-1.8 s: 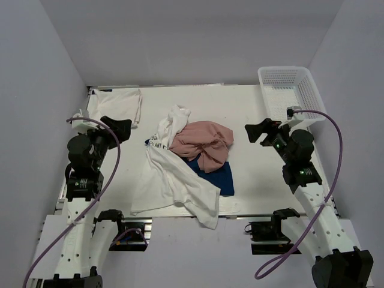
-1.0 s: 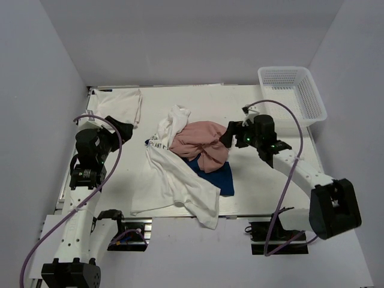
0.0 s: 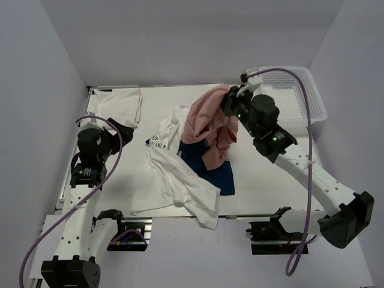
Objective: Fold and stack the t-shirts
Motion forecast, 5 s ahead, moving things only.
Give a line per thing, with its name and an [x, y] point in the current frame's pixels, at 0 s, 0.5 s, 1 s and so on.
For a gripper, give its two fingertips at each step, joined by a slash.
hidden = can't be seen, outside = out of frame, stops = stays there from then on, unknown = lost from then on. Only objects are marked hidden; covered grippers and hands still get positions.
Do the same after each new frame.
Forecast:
pink t-shirt: [211, 123] [248, 90] [288, 83] [293, 95] [289, 100] [289, 100] [289, 100] [289, 100] [289, 100] [289, 100] hidden
white t-shirt with lettering: [174, 174] [174, 174] [174, 174] [174, 174] [174, 174] [174, 174] [174, 172] [173, 160] [205, 86] [272, 56] [289, 80]
robot's left gripper: [117, 140]/[132, 129] [114, 141]/[129, 129] [114, 144]/[129, 132] [114, 145]/[129, 132] [118, 144]/[132, 132] [116, 147]/[130, 134] [111, 147]/[125, 133] [110, 149]/[125, 135] [111, 150]/[125, 136] [113, 152]/[128, 138] [120, 151]/[134, 138]
robot's right gripper: [219, 94]/[221, 94] [274, 24]/[276, 24] [341, 11]/[343, 12] [301, 71]/[303, 72] [271, 73]/[291, 72] [178, 135]/[191, 123] [158, 168]/[168, 154] [162, 146]/[163, 146] [215, 46]/[216, 46] [293, 15]/[294, 15] [306, 55]/[308, 55]

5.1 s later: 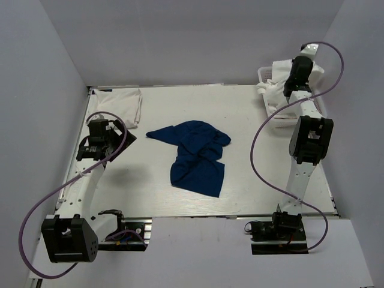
navy blue t-shirt: [196, 155] [196, 155] [196, 155] [196, 155] [193, 149] [171, 135] [172, 134] [176, 134] [183, 143] [194, 154] [216, 143]
robot's left gripper: [121, 151]/[135, 138] [122, 142]/[137, 130] [140, 141]/[155, 133] [156, 135]/[157, 134] [152, 131]/[152, 131] [107, 89]/[107, 89] [62, 88]/[62, 88] [55, 96]/[55, 96] [41, 103]/[41, 103] [126, 99]/[126, 99] [139, 114]/[154, 105]
robot's right gripper: [304, 69]/[305, 70] [271, 63]/[290, 66] [204, 147]/[220, 140] [207, 189]/[220, 176] [204, 179]/[204, 179] [230, 124]/[230, 124] [280, 110]/[280, 110] [293, 103]/[293, 103] [316, 84]/[316, 84] [257, 69]/[257, 69] [231, 91]/[249, 89]

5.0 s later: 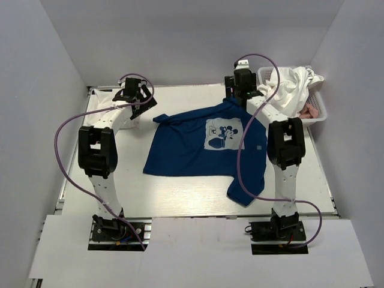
navy blue t-shirt: [216, 143] [216, 143] [216, 143] [216, 142] [215, 129] [217, 119] [205, 151] [200, 166] [203, 174] stops
robot's left gripper: [139, 114]/[154, 105] [135, 162]/[151, 152] [149, 167]/[149, 167] [149, 160]/[149, 160] [144, 128]/[144, 128] [98, 71]/[98, 71] [31, 87]/[31, 87] [119, 85]/[121, 84] [128, 123]/[145, 115] [141, 143]/[157, 137] [141, 148]/[157, 142]
robot's right gripper: [231, 91]/[249, 89] [237, 141]/[254, 144] [250, 170]/[266, 179] [249, 189]/[257, 193] [261, 143]/[261, 143] [309, 85]/[309, 85] [373, 91]/[373, 91] [250, 86]/[250, 86] [221, 123]/[237, 123] [230, 134]/[246, 136] [222, 127]/[237, 131]

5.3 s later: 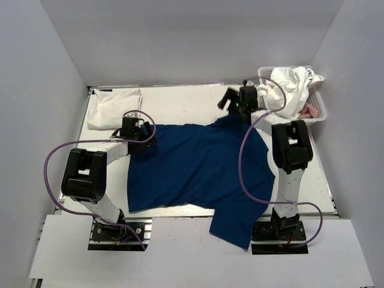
navy blue t-shirt: [205, 172] [206, 170] [206, 170] [207, 151] [209, 135] [209, 135] [209, 135] [209, 135] [209, 135] [207, 138] [206, 141]
robot's left gripper: [140, 148]/[156, 141] [138, 150]/[155, 143] [139, 146]/[156, 139] [147, 124]/[162, 118] [150, 118]/[166, 113] [134, 156]/[151, 147] [142, 173]/[147, 170] [145, 169]/[145, 169] [141, 165]/[141, 165] [136, 171]/[136, 171] [138, 171]/[138, 171]
robot's right gripper: [219, 104]/[233, 110] [225, 87]/[241, 91] [240, 150]/[257, 153] [237, 124]/[253, 127] [231, 113]/[248, 113] [240, 122]/[258, 124] [245, 162]/[262, 167] [241, 183]/[259, 188] [248, 196]/[249, 196] [260, 194]/[260, 194] [257, 188]/[257, 188]

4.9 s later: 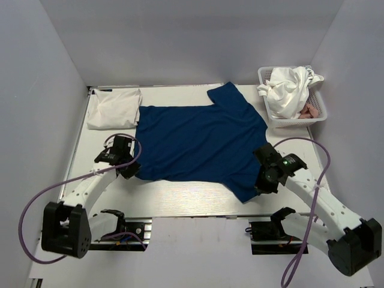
navy blue t-shirt: [206, 142] [205, 137] [205, 130] [205, 128] [205, 128] [205, 128] [205, 128] [203, 142] [200, 156] stops
robot's left gripper: [137, 172]/[137, 172] [140, 147]/[140, 147] [132, 143]/[144, 132] [127, 137]/[142, 126] [124, 141]/[139, 130] [124, 137]/[139, 126] [151, 136]/[163, 128] [147, 157]/[160, 149] [128, 153]/[143, 141] [122, 144]/[135, 134] [128, 137]/[134, 133]
robot's right gripper: [259, 191]/[259, 191] [252, 152]/[252, 152] [249, 120]/[255, 122] [237, 134]/[254, 139] [227, 135]/[242, 141] [218, 107]/[232, 113] [241, 142]/[257, 149] [246, 159]/[261, 168] [251, 158]/[269, 166] [242, 115]/[259, 120] [239, 111]/[256, 113]

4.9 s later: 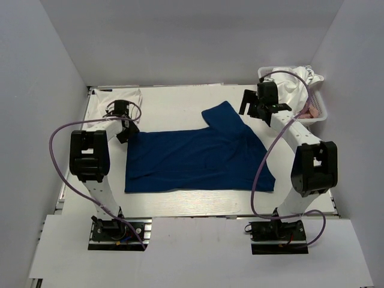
navy blue t-shirt: [200, 156] [200, 156] [200, 156] [200, 157] [200, 158] [201, 167] [200, 168] [200, 169] [199, 169] stops
robot's left gripper: [127, 141]/[135, 135] [130, 134]/[131, 133] [130, 134]/[130, 134] [131, 137]/[131, 137] [129, 132]/[129, 132] [127, 150]/[127, 150] [113, 170]/[127, 156] [131, 155]/[146, 144] [136, 163]/[151, 152] [135, 159]/[150, 149] [134, 159]/[150, 149]
robot's right gripper: [242, 110]/[259, 114] [223, 110]/[239, 111] [218, 105]/[231, 105] [226, 110]/[226, 110] [232, 112]/[232, 112] [250, 142]/[250, 142] [248, 170]/[267, 175] [230, 155]/[247, 157] [214, 155]/[229, 157] [211, 168]/[225, 167] [212, 158]/[227, 156]

